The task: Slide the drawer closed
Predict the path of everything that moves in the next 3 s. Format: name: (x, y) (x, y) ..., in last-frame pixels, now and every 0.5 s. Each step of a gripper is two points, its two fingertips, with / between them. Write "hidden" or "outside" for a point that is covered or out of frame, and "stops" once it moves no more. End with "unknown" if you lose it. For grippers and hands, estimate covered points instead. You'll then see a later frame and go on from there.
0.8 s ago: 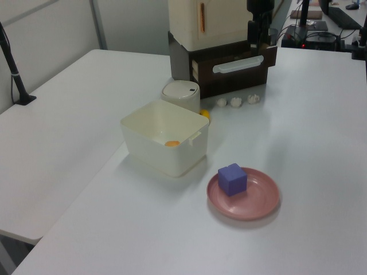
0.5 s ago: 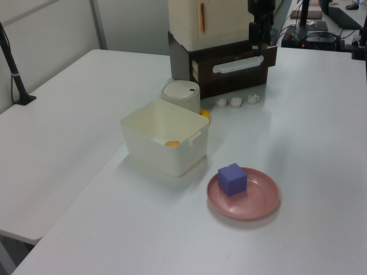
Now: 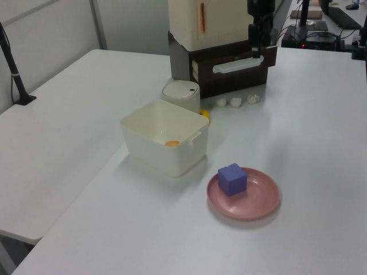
dark brown drawer with white handle: (234, 62) (234, 62) (234, 62) (234, 61) (232, 59) (230, 56) (229, 56)
gripper: (265, 46)/(256, 57) (259, 57)/(257, 58) (246, 67)/(245, 68) (237, 69)/(237, 69) (234, 65)/(234, 65) (235, 59)/(234, 59) (245, 62)/(234, 68)

